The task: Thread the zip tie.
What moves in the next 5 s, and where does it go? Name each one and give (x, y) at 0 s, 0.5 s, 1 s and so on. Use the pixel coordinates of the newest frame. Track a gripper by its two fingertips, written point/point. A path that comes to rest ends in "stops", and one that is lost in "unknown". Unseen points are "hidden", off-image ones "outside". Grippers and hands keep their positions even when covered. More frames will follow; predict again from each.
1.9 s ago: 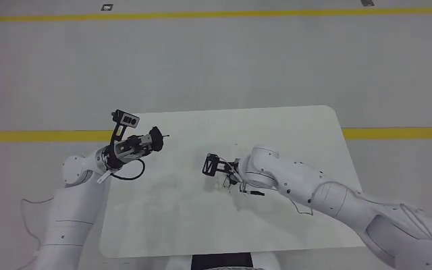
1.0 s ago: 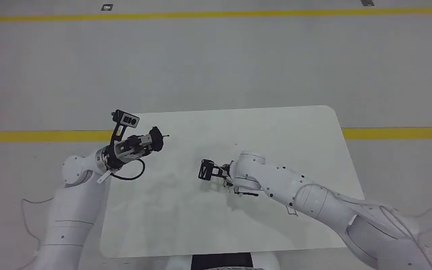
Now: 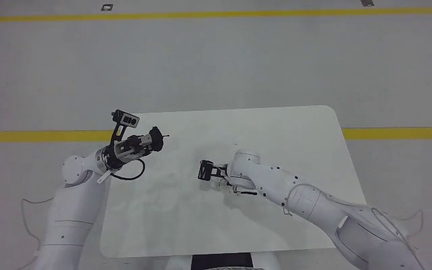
black zip tie: (223, 178) (224, 179) hidden (225, 174) (221, 167) (218, 157) (216, 137) (213, 126) (209, 119) stops
black zip tie: (157, 137) (157, 137) (157, 137) (157, 137) (157, 137) (157, 137) (158, 136) (162, 133) (167, 131) (175, 128) (176, 128)
robot's left gripper: (163, 135)/(162, 135) (163, 135)/(162, 135) (163, 135)/(162, 135) (163, 135)/(162, 135) (163, 135)/(162, 135) (163, 135)/(162, 135) (163, 133)/(163, 133) (166, 132)/(165, 132) (170, 129)/(170, 129) (182, 126)/(182, 126) (182, 126)/(182, 126)
robot's right gripper: (228, 179)/(230, 170) (231, 181)/(232, 171) (230, 174)/(230, 174) (230, 172)/(230, 171) (226, 168)/(226, 168) (217, 165)/(217, 165) (212, 154)/(212, 154) (208, 124)/(209, 124) (204, 122)/(204, 122) stops

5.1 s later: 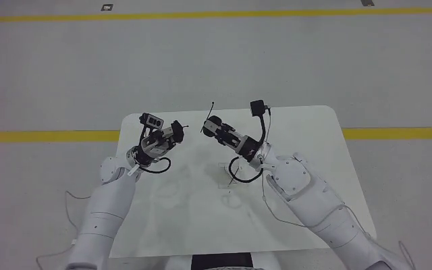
black zip tie: (208, 117) (208, 113) (203, 113) (200, 115) (198, 115) (196, 113) (198, 112) (203, 109) (205, 113) stops
black zip tie: (177, 128) (177, 128) (178, 129) (181, 128) (184, 127) (184, 127) (184, 127) (184, 127) (184, 127) (187, 127) (190, 127)
robot's left gripper: (182, 126)/(182, 126) (182, 126)/(182, 126) (182, 126)/(182, 126) (189, 125)/(189, 125) (189, 125)/(189, 124) (189, 125)/(189, 124) (189, 125)/(189, 124) (189, 125)/(189, 124) (189, 125)/(189, 124) (193, 125)/(193, 125) (195, 125)/(195, 125)
robot's right gripper: (204, 122)/(204, 122) (207, 115)/(208, 115) (196, 120)/(196, 120) (196, 120)/(196, 120) (193, 119)/(193, 119) (195, 114)/(195, 114) (194, 116)/(194, 116) (201, 112)/(201, 112) (202, 115)/(203, 115) stops

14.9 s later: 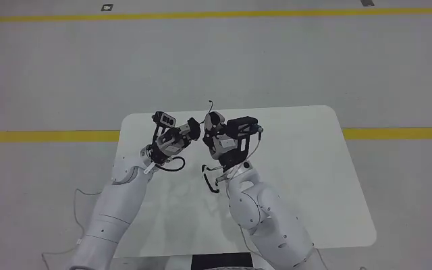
black zip tie: (209, 112) (209, 111) (209, 111) (208, 109) (197, 100) (192, 93) (187, 89) (184, 86) (183, 86) (181, 86) (179, 85)
black zip tie: (194, 124) (193, 123) (193, 123) (191, 122) (185, 116) (182, 111) (180, 109) (178, 108) stops
robot's left gripper: (199, 123)/(199, 123) (198, 121)/(197, 121) (198, 121)/(198, 121) (196, 120)/(196, 119) (189, 115)/(189, 115) (185, 110)/(185, 109) (186, 111)/(186, 111) (183, 106)/(182, 106) (181, 107)/(181, 107) (178, 106)/(178, 105) (178, 106)/(178, 105)
robot's right gripper: (206, 114)/(207, 114) (201, 119)/(202, 119) (203, 118)/(203, 118) (191, 122)/(228, 112) (201, 120)/(250, 104) (198, 122)/(247, 103) (193, 122)/(240, 99) (189, 119)/(235, 91) (190, 118)/(236, 91) (191, 117)/(237, 90) (185, 121)/(228, 92)

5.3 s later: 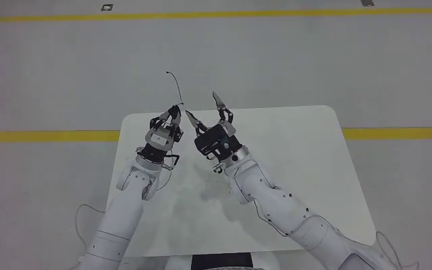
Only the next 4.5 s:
robot's right gripper: (184, 114)/(217, 92) (185, 109)/(201, 98) (182, 109)/(194, 100) (183, 105)/(187, 102) (183, 105)/(186, 102) (182, 104)/(185, 103) (183, 104)/(184, 104) (185, 107)/(185, 107) (187, 108)/(187, 107) (181, 110)/(189, 103)

